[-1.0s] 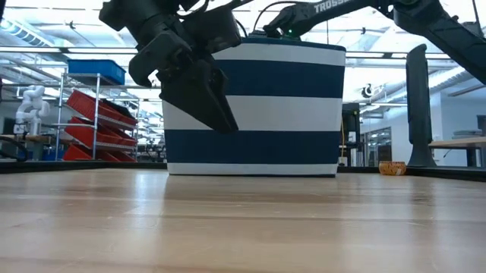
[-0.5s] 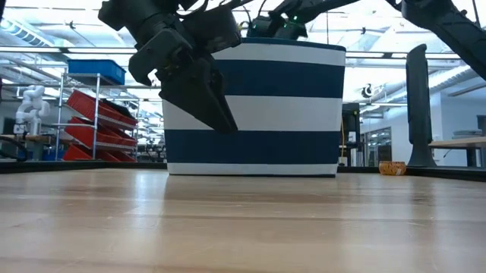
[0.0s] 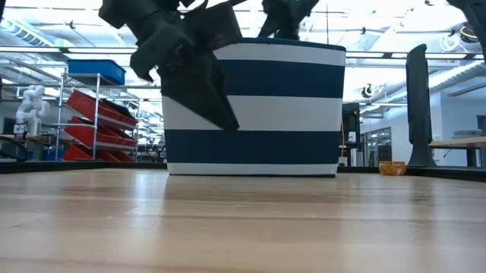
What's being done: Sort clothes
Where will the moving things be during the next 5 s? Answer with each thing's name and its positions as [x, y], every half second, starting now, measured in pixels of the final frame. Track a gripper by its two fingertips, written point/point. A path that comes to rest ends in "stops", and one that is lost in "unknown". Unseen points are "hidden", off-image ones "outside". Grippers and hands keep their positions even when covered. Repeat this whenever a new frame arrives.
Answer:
robot's left gripper: [236, 129]/[230, 131] [249, 45]/[247, 33] outside outside [166, 12]/outside [151, 41]/[148, 25] [139, 59]/[134, 44] [129, 71]/[123, 56] [129, 75]/[123, 64] stops
robot's right gripper: [257, 43]/[263, 56] outside/[293, 3] outside outside outside/[328, 20] [344, 21]/[332, 48] [354, 36]/[340, 62] [354, 39]/[341, 65] [353, 68]/[342, 90] [361, 60]/[347, 81] [368, 87]/[355, 99]

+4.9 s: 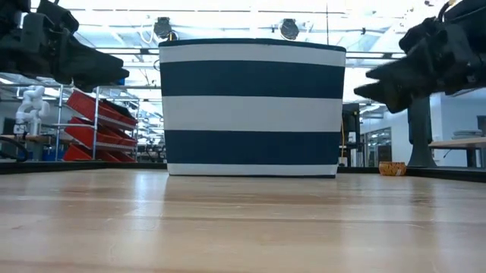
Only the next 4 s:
robot's right gripper: [364, 74]/[353, 90] [382, 117]/[365, 121] [388, 54]/[371, 68] [387, 59]/[373, 73] stops

